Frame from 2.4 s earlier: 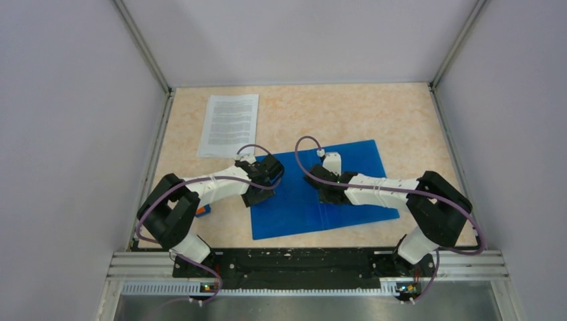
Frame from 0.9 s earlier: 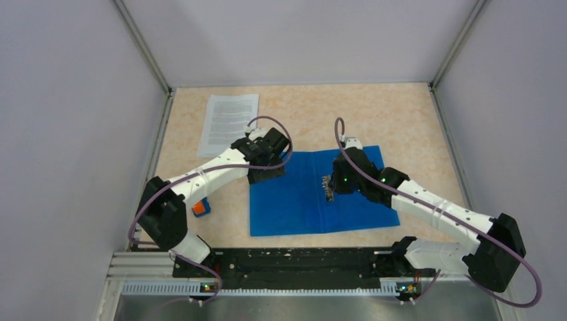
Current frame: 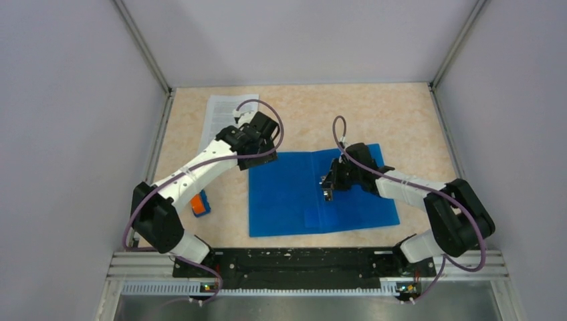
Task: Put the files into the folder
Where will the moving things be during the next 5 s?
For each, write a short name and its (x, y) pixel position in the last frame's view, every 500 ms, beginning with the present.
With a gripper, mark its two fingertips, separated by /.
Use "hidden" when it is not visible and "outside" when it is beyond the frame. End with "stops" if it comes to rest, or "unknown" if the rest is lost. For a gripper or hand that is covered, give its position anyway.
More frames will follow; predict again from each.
stack of printed papers: (229, 127) (229, 127) (229, 127) (229, 127) (229, 127) (233, 126) (246, 125) (256, 122) (261, 119) (263, 115) (265, 111)
robot's left gripper: (250, 165)/(270, 159) (247, 163)/(268, 157) (234, 140)/(256, 131) (197, 129)/(218, 118) (192, 121)/(212, 112) (206, 127)/(223, 117) (224, 129)/(240, 119) (234, 130)/(250, 121) (239, 128)/(254, 118) (246, 124)/(259, 113) (249, 123)/(260, 111)
robot's right gripper: (321, 186)/(322, 186) (319, 177)/(320, 178) (315, 164)/(321, 166) (286, 123)/(301, 126) (266, 128)/(282, 130) (257, 126)/(273, 128) (258, 127)/(276, 129) (258, 126)/(275, 129) (255, 122)/(267, 129) (255, 124)/(262, 130) (261, 122)/(261, 122)

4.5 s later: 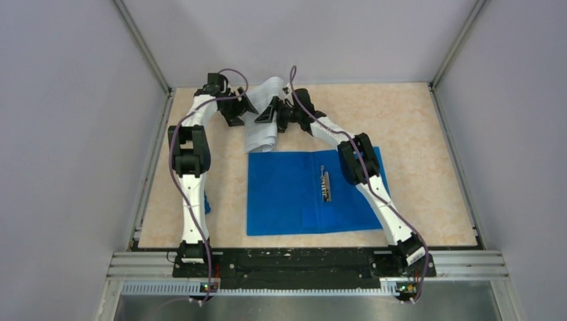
stack of printed papers: (263, 115) (266, 112) (266, 96) (271, 79) (277, 90) (281, 95) (281, 98) (282, 97) (280, 96) (278, 94) (278, 87)
robot's left gripper: (245, 124)/(258, 114) (249, 123)/(261, 112) (236, 101)/(247, 88) (247, 99)/(255, 87) (262, 101)/(266, 92) (267, 107)/(271, 102) (271, 107)/(277, 101) (268, 109)/(277, 103) (268, 100)/(271, 94) (265, 102)/(270, 95) (254, 103)/(262, 96)
robot's right gripper: (254, 123)/(262, 130) (261, 123)/(262, 123) (259, 103)/(259, 103) (270, 96)/(270, 96) (276, 107)/(276, 107) (282, 114)/(282, 114) (282, 117)/(282, 117) (280, 115)/(280, 115) (282, 115)/(282, 115) (280, 114)/(280, 114) (280, 106)/(280, 106)

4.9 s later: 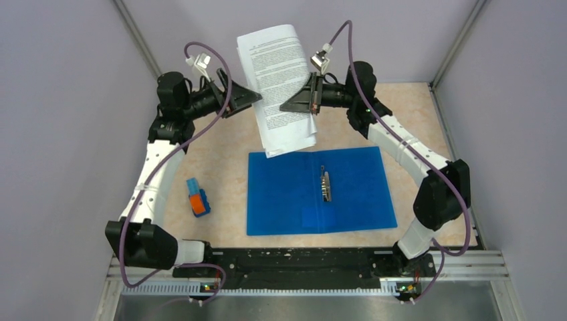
stack of printed papers: (278, 90) (277, 76) (275, 80) (280, 77) (280, 72) (280, 72) (279, 74) (279, 76) (281, 78) (283, 80) (297, 87)
robot's left gripper: (252, 103)/(261, 95) (259, 94)/(259, 88) (260, 91)/(258, 87) (260, 93)/(258, 87) (257, 92)/(255, 84) (263, 92)/(262, 84) (265, 86)/(265, 82) (267, 91)/(268, 86) (271, 90)/(273, 85) (278, 85)/(278, 85) (290, 92)/(290, 92)
robot's right gripper: (280, 108)/(280, 108) (279, 96)/(279, 96) (277, 98)/(277, 98) (281, 96)/(281, 96) (283, 90)/(283, 90) (284, 89)/(284, 89) (280, 95)/(280, 95) (282, 94)/(282, 95) (282, 96)/(282, 96) (284, 100)/(284, 100) (327, 98)/(333, 101)

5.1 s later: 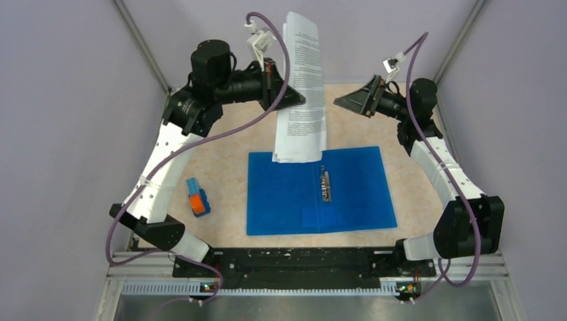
stack of printed papers: (301, 90) (343, 120) (334, 122) (336, 118) (338, 105) (338, 86) (336, 86) (329, 92) (329, 111) (326, 105) (322, 98)
robot's left gripper: (305, 99)/(305, 99) (326, 133)/(326, 133) (307, 138)/(307, 138) (303, 134)/(303, 134) (302, 122)/(302, 122) (304, 100)/(304, 100) (302, 96)/(302, 96) (301, 101)/(301, 101) (307, 126)/(307, 126) (306, 107)/(306, 107) (305, 99)/(305, 99)
robot's right gripper: (335, 100)/(341, 103) (375, 105)/(372, 97) (393, 98)/(386, 82) (391, 125)/(388, 92) (378, 133)/(373, 92) (363, 122)/(358, 91) (344, 91)/(345, 89) (342, 99)/(343, 98) (346, 121)/(346, 121) (338, 106)/(338, 105) (333, 95)/(333, 94)

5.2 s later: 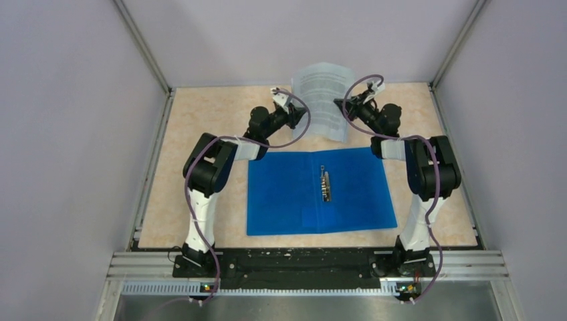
stack of printed papers: (322, 101) (322, 108) (324, 110) (326, 107) (329, 108) (341, 122) (352, 147) (355, 174) (352, 182) stops
robot's left gripper: (304, 105)/(307, 108) (302, 107)/(308, 112) (304, 108)/(312, 115) (309, 107)/(314, 111) (308, 105)/(312, 108) (315, 107)/(316, 109) (347, 164)/(347, 164) (335, 181)/(342, 181) (317, 178)/(325, 178) stops
robot's right gripper: (334, 99)/(336, 98) (332, 104)/(337, 101) (330, 111)/(336, 106) (332, 110)/(333, 109) (333, 101)/(333, 101) (344, 98)/(344, 98) (354, 141)/(354, 141) (363, 166)/(363, 166) (362, 175)/(362, 175) (365, 177)/(365, 177) (366, 177)/(366, 177)

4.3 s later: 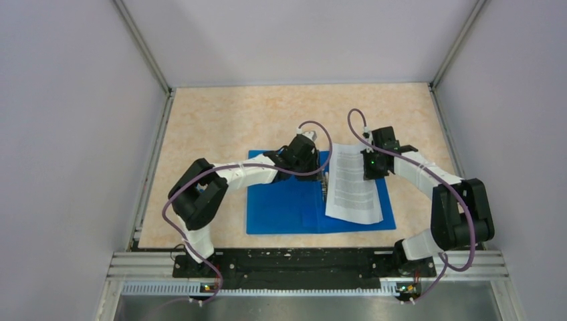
blue folder: (319, 191) (319, 191) (319, 191) (319, 191) (313, 191) (306, 191) (299, 191) (295, 190) (294, 189) stops
stack of printed papers: (353, 184) (354, 184) (354, 184) (354, 184) (350, 184) (343, 186) (336, 189) (332, 189) (332, 183) (330, 179) (327, 177)
robot's left gripper: (315, 177)/(322, 178) (315, 175)/(321, 176) (316, 172)/(322, 173) (318, 167)/(326, 168) (319, 168)/(322, 168) (306, 169)/(308, 170) (302, 169)/(304, 169) (302, 169)/(304, 168) (299, 167)/(301, 167) stops
robot's right gripper: (364, 178)/(365, 178) (366, 177)/(366, 177) (366, 177)/(366, 177) (366, 177)/(366, 177) (365, 177)/(365, 177) (348, 180)/(348, 180) (346, 185)/(346, 185) (343, 186)/(343, 186) (338, 178)/(338, 178) (343, 169)/(343, 169) (332, 150)/(332, 150)

